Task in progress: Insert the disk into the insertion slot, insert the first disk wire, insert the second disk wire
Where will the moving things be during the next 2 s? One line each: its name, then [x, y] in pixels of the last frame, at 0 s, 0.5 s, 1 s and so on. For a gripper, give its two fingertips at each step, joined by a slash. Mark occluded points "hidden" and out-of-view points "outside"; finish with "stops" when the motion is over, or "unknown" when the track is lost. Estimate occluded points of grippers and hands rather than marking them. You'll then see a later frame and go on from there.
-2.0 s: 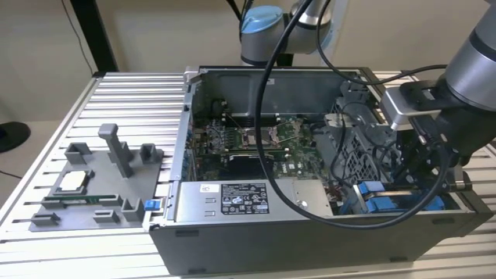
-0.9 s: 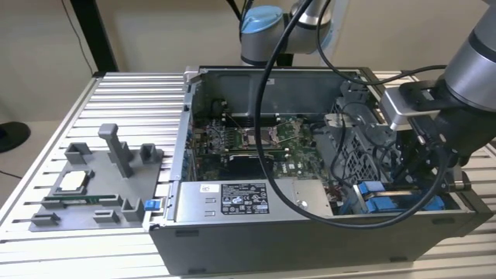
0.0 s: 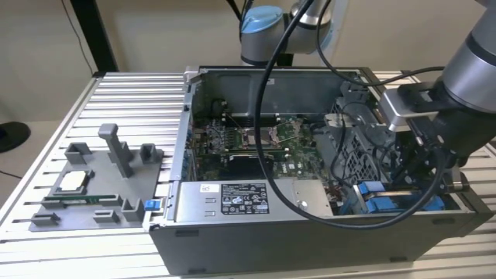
disk wire with blue connector: [408, 181] [411, 177] [414, 174] [417, 171] [420, 168]
gripper: [399, 181]/[399, 181] [399, 182]/[399, 182] [391, 155]/[415, 204] [394, 150]/[419, 200] [400, 140]/[427, 191]

